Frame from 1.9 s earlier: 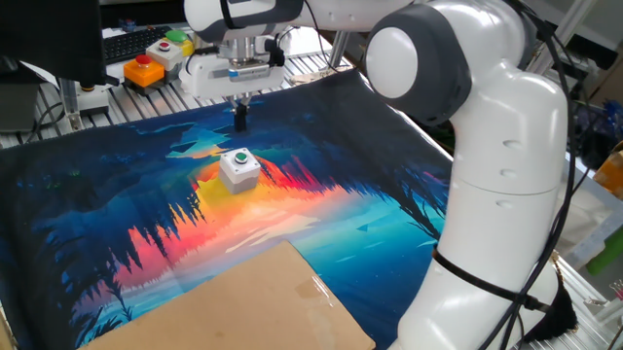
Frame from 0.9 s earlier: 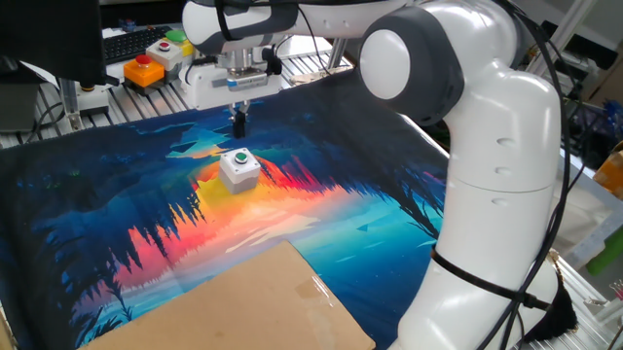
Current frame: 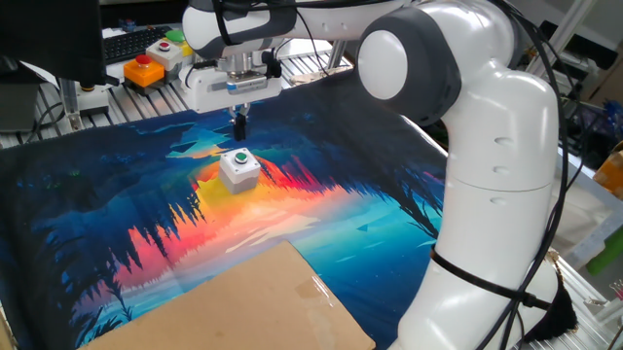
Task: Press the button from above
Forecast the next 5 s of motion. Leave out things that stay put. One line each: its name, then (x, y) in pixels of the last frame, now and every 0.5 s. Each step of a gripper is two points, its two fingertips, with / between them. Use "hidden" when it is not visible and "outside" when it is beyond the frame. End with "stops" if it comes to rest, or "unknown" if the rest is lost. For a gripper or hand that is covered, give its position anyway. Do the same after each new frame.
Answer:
gripper: (240, 140)/(240, 140) (240, 141)/(240, 141) (240, 140)/(240, 140) (240, 140)/(240, 140) (240, 140)/(240, 140) (240, 142)/(240, 142) (239, 146)/(239, 146) (240, 153)/(240, 153) (241, 156)/(241, 156) stops

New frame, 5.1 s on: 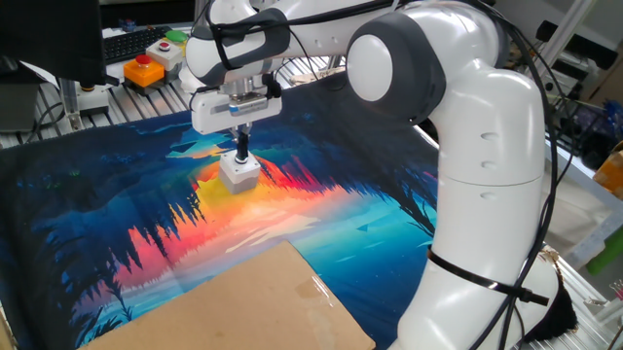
gripper: (243, 158)/(243, 158) (245, 157)/(245, 157) (246, 158)/(246, 158) (246, 159)/(246, 159) (244, 158)/(244, 158) (243, 158)/(243, 158) (242, 158)/(242, 158) (242, 158)/(242, 158) (243, 159)/(243, 159) (243, 159)/(243, 159) (245, 143)/(245, 143)

